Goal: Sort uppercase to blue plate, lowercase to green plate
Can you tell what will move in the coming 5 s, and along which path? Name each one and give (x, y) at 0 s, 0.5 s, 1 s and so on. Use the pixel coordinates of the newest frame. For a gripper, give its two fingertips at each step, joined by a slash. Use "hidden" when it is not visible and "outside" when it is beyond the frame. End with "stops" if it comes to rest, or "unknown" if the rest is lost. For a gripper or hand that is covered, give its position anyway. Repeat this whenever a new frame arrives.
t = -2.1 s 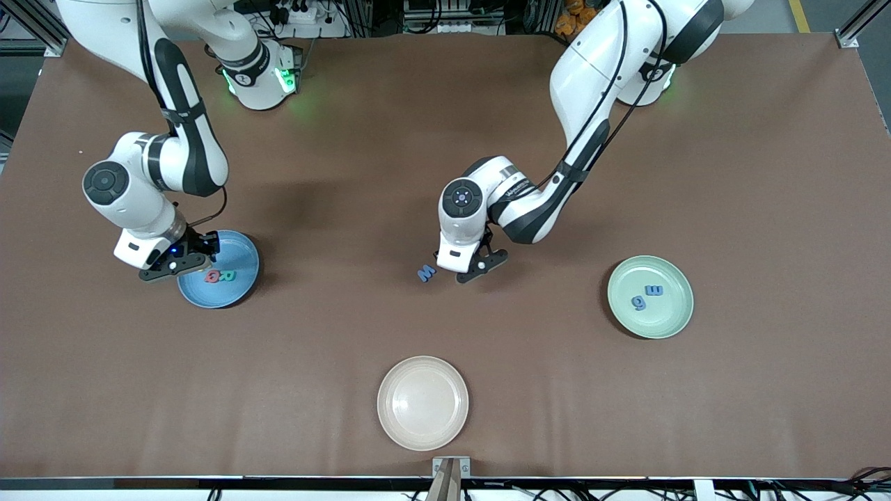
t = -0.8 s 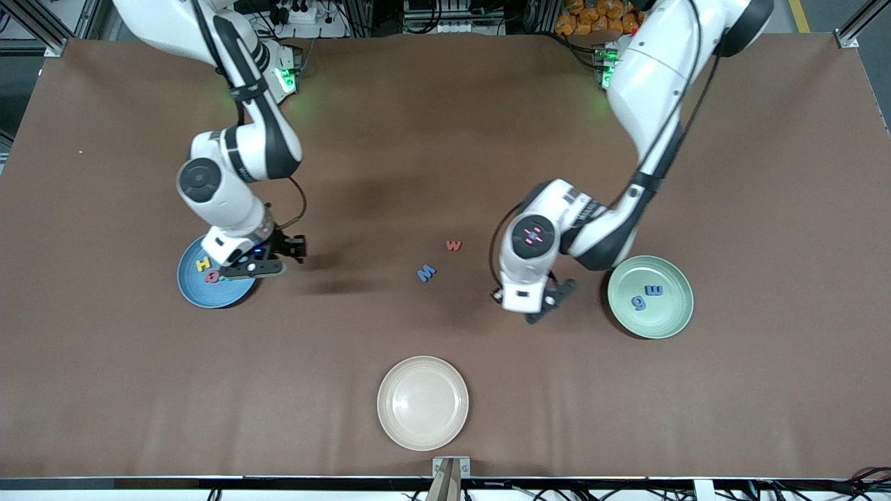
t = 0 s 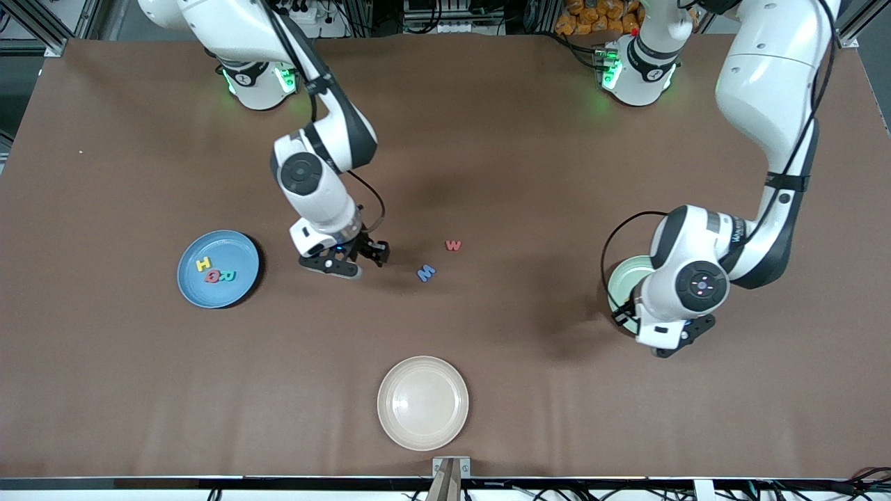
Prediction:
robot's left gripper: (624, 311)/(636, 302) (635, 293)/(648, 285) (618, 291)/(651, 272) (614, 292)/(647, 273) (612, 293)/(646, 274) (612, 293)/(645, 274) (611, 292)/(644, 274) (609, 292)/(642, 274) (598, 292)/(632, 273) (593, 293)/(626, 274) (585, 293)/(617, 272)
robot's right gripper: (355, 258)/(379, 263) (381, 263)/(403, 273) (392, 264)/(412, 279) (411, 259)/(430, 274) (415, 265)/(434, 280) (413, 268)/(431, 281) (416, 272)/(428, 280) (417, 273)/(427, 280) (416, 273)/(427, 280) (413, 272)/(424, 279) (386, 272)/(399, 277)

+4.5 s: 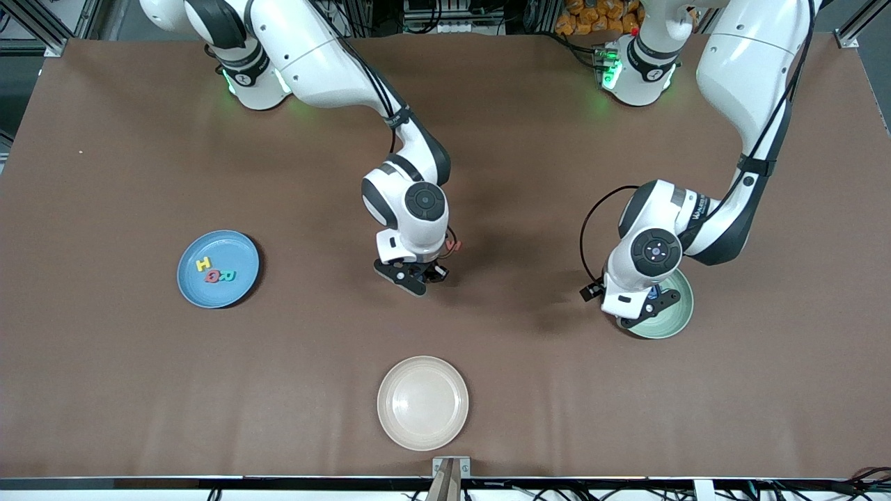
robot's left gripper: (593, 293)/(626, 274) (585, 293)/(617, 272) (556, 289)/(585, 264) (493, 275)/(515, 247) (467, 267)/(476, 235) (469, 271)/(469, 237) (449, 261)/(450, 229) (454, 265)/(454, 233) (454, 263)/(454, 232) (452, 259)/(452, 242) (462, 267)/(462, 257)
robot's right gripper: (412, 272)/(424, 279) (385, 272)/(398, 277) (326, 270)/(341, 273) (260, 263)/(275, 263) (207, 267)/(222, 265) (203, 267)/(217, 265) (204, 267)/(219, 264) (204, 267)/(220, 264) (200, 264)/(221, 262) (170, 264)/(199, 262) (154, 262)/(184, 258)

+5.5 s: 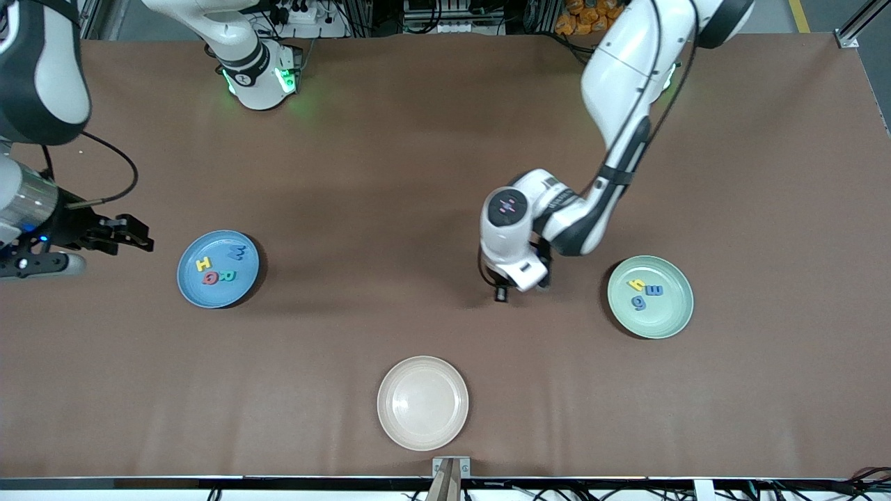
robot's left gripper: (503, 295)/(503, 285) (575, 318)/(576, 307) (626, 322)/(627, 310) (646, 310)/(648, 293) (653, 321)/(665, 284) (653, 288)/(680, 258) (658, 247)/(692, 226) (683, 249)/(728, 239) (707, 218)/(762, 213) (706, 199)/(763, 196) (694, 200)/(751, 198)
robot's right gripper: (117, 249)/(150, 246) (82, 225)/(123, 221) (51, 209)/(106, 202) (34, 200)/(93, 195) (28, 197)/(89, 193) (40, 200)/(102, 189) (23, 196)/(85, 184) (9, 192)/(73, 181) (17, 181)/(79, 170) stops

